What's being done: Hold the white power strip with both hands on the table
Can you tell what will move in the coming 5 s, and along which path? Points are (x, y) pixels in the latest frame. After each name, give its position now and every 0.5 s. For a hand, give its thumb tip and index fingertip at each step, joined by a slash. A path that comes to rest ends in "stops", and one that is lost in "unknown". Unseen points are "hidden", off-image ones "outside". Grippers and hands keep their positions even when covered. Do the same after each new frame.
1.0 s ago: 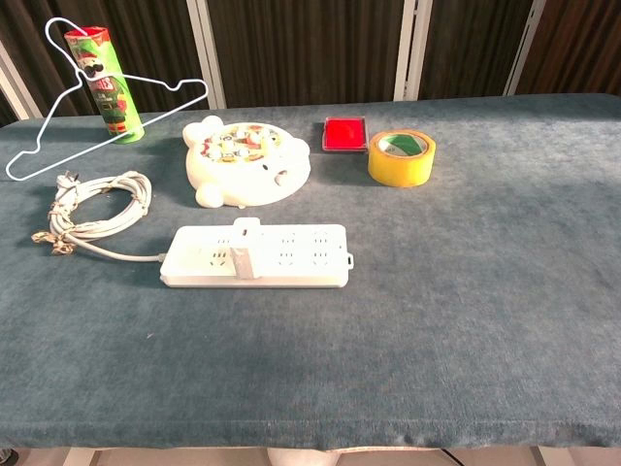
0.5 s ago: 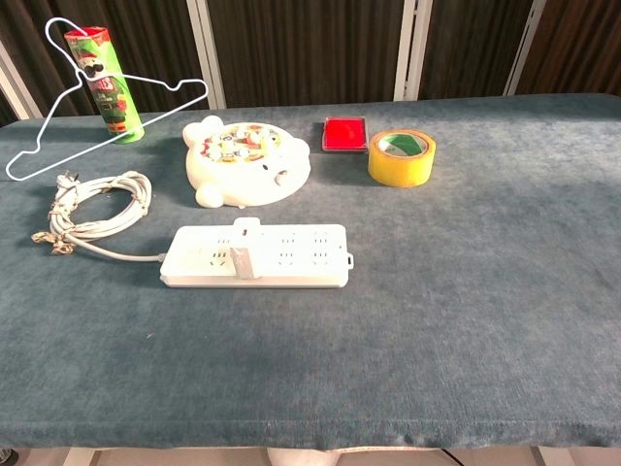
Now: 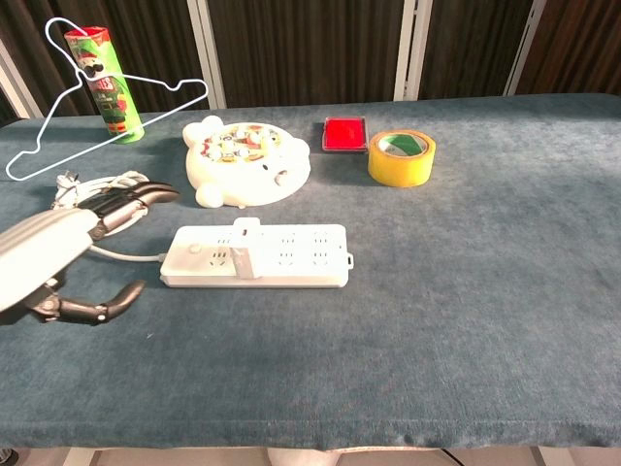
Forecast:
white power strip: (255, 256) (255, 256) (255, 256) (256, 256) (265, 258) (272, 258) (270, 261) (268, 262) (274, 261) stops
white charger plug: (246, 249) (246, 249) (246, 249) (248, 248) (257, 249) (262, 249) (261, 251) (268, 241) (217, 208) (96, 228) (93, 258)
left robot hand: (143, 283)/(179, 195) (234, 292)/(268, 211) (250, 286)/(282, 209) (256, 281)/(283, 225) (266, 282)/(290, 235) (272, 282)/(295, 234) (270, 283)/(294, 238) (276, 271)/(299, 224) (227, 239)/(251, 191) (109, 256)/(133, 204) (103, 284)/(126, 215)
right robot hand: outside outside outside outside (565, 273)/(497, 185) (450, 295)/(383, 244) (396, 305)/(337, 263) (390, 307)/(331, 264) (438, 273)/(376, 231) (559, 186)/(485, 122) (573, 207)/(500, 144)

